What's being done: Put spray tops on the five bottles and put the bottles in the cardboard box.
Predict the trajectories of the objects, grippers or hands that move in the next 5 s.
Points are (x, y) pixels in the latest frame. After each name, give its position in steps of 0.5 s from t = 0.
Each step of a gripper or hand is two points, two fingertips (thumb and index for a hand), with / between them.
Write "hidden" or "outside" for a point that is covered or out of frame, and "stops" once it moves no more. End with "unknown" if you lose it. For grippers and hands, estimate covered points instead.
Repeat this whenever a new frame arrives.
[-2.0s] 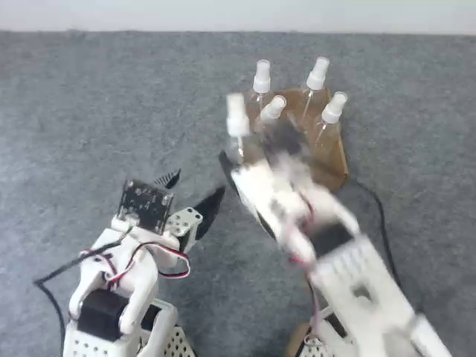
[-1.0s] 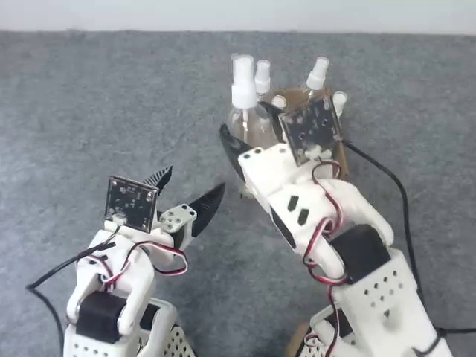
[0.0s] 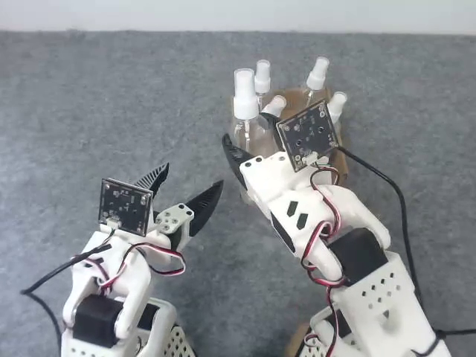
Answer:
clear plastic bottle: (253, 158) (253, 158) (253, 158) (253, 158) (251, 155) (248, 151) (244, 146) (225, 149) (235, 164) (285, 146) (296, 143)
white spray top: (246, 110) (246, 110) (246, 110) (246, 110) (244, 108) (241, 103) (236, 98) (214, 104) (235, 131) (295, 117) (305, 114)
left gripper: (169, 162)/(224, 179) (169, 162)/(224, 179) (169, 162)/(224, 179) (169, 162)/(224, 179) (169, 162)/(224, 179) (172, 163)/(226, 182) (179, 167)/(233, 188) (185, 167)/(237, 192) (179, 162)/(231, 184) (183, 168)/(233, 187) (184, 170)/(234, 189)
right gripper: (225, 134)/(260, 113) (225, 134)/(260, 113) (225, 134)/(260, 113) (225, 133)/(260, 112) (223, 131)/(257, 110) (220, 126)/(255, 105) (216, 121)/(250, 101) (196, 128)/(229, 106) (211, 147)/(246, 131) (270, 126)/(305, 121) (282, 122)/(315, 119)

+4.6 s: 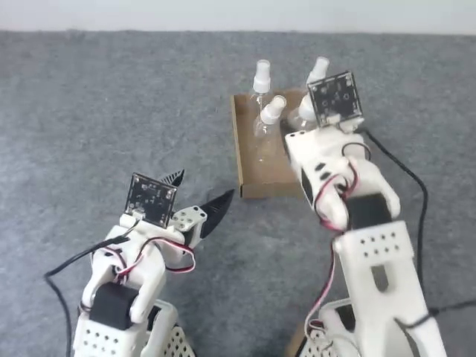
clear plastic bottle: (297, 141) (295, 143) (296, 146) (298, 149) (297, 151) (296, 151) (294, 151) (290, 151) (294, 151) (297, 152) (300, 152)
clear plastic bottle: (308, 110) (308, 110) (308, 110) (308, 110) (308, 110) (308, 110) (308, 110) (308, 110) (308, 110) (307, 105) (305, 100)
white spray top: (308, 112) (304, 114) (304, 117) (308, 122) (306, 125) (305, 125) (303, 125) (297, 126) (300, 125) hidden hidden
white spray top: (315, 83) (315, 83) (315, 83) (315, 83) (315, 83) (315, 83) (315, 83) (315, 83) (315, 83) (314, 77) (312, 72)
right gripper: (283, 120)/(318, 117) (281, 122)/(314, 120) (283, 126)/(313, 125) (286, 133)/(315, 130) (284, 136)/(313, 133) (283, 136)/(312, 133) (281, 137)/(310, 133) (277, 138)/(306, 134) (280, 137)/(325, 132) (282, 137)/(328, 132) (284, 138)/(331, 132)

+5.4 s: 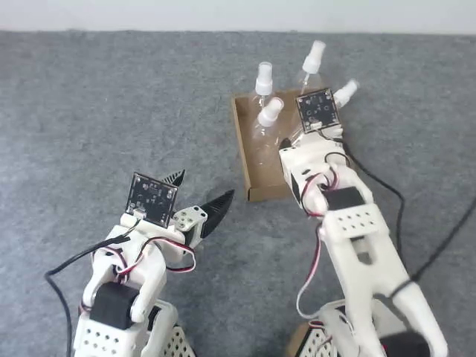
clear plastic bottle: (302, 152) (306, 164) (301, 164) stops
white spray top: hidden (315, 146) (305, 146) stops
left gripper: (184, 170)/(234, 189) (170, 170)/(221, 182) (106, 181)/(167, 179) (104, 186)/(161, 185) (110, 190)/(152, 190) (116, 192)/(129, 190) (118, 193)/(124, 190) (123, 215)/(130, 214) (127, 227)/(134, 226) stops
right gripper: (286, 138)/(333, 132) (328, 156)/(373, 156) (332, 196)/(364, 193) (327, 214)/(351, 210) (327, 216)/(346, 212) (325, 238)/(335, 235) (325, 243)/(332, 241) stops

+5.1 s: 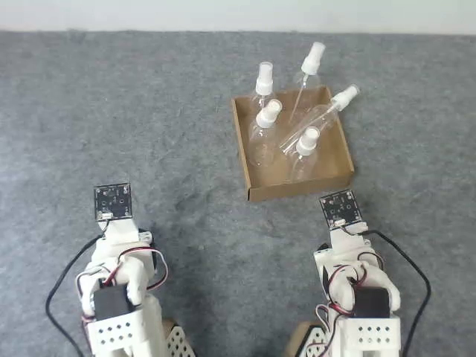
clear plastic bottle: (301, 164) (301, 164) (301, 164) (301, 164) (306, 131) hidden hidden hidden (264, 231) (271, 228) (281, 225)
clear plastic bottle: (260, 115) (260, 115) (260, 115) (260, 115) (263, 106) (251, 103) (235, 101) (225, 100) hidden hidden hidden
clear plastic bottle: (302, 100) (302, 100) (302, 100) (302, 100) (300, 101) (325, 121) (356, 145) (376, 165) (377, 176) (378, 179) (379, 181)
clear plastic bottle: (308, 129) (308, 129) (308, 129) (308, 129) (308, 129) (338, 151) (377, 178) (402, 206) (409, 235) (413, 241) (415, 241)
white spray top: (306, 146) (306, 146) (306, 146) (306, 146) hidden hidden hidden hidden (207, 176) (214, 173) (222, 170)
white spray top: (264, 88) (264, 88) (264, 88) (264, 88) (265, 73) (244, 65) (218, 58) (200, 85) (196, 164) (196, 181) (198, 181)
white spray top: (266, 119) (266, 119) (266, 119) (266, 119) (270, 96) (253, 86) (230, 78) (216, 74) hidden hidden hidden
white spray top: (309, 68) (309, 68) (309, 68) (309, 68) (308, 70) (336, 85) (371, 104) (395, 119) (401, 127) (405, 137) (408, 148)
white spray top: (337, 104) (337, 104) (337, 104) (337, 104) (337, 104) (364, 121) (397, 142) (418, 161) (421, 177) (423, 166) (424, 148)
hand on the left: outside outside outside (424, 112)/(327, 80) (317, 110)/(265, 71) (273, 101)/(231, 67) (244, 90)/(203, 65) (224, 107)/(185, 91) (216, 168)/(181, 159) (220, 176)/(187, 171) (227, 172)/(196, 169)
hand on the right: outside outside outside (318, 78)/(340, 52) (295, 77)/(301, 53) (318, 89)/(331, 71) (353, 104)/(377, 93) (377, 116)/(402, 114) (385, 123)/(393, 133) (395, 115)/(397, 129) (406, 104)/(403, 119)

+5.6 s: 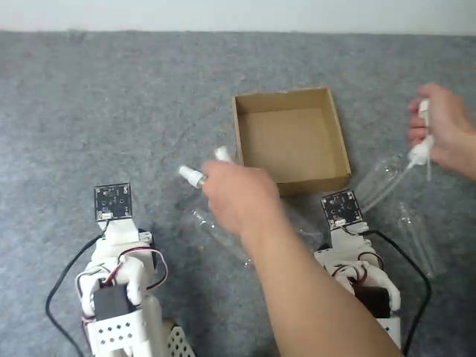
clear plastic bottle: (225, 238) (220, 241) (216, 244) (211, 247) (214, 248) stops
clear plastic bottle: (418, 240) (418, 239) (418, 238) (419, 237) (416, 228) (420, 222) (429, 220) stops
white spray top: (232, 167) (242, 179) (251, 192) (261, 205) (259, 206) stops
white spray top: (201, 182) (192, 173) (183, 163) (175, 153) (205, 174) (223, 186) stops
white spray top: (412, 161) (395, 181) (378, 202) (361, 222) (344, 227) (332, 231) stops
white spray top: (426, 126) hidden hidden hidden hidden (382, 237) stops
hand on the left: (235, 167)/(206, 166) (222, 160)/(190, 159) (208, 154)/(174, 151) (195, 147)/(158, 144) (217, 169)/(175, 168) (231, 182)/(186, 182) outside outside outside outside outside
hand on the right: (419, 91)/(411, 107) (406, 126)/(404, 132) (392, 162)/(397, 158) (378, 197)/(390, 183) (397, 207)/(413, 189) (414, 212)/(437, 188) (422, 210)/(455, 181) outside outside outside outside

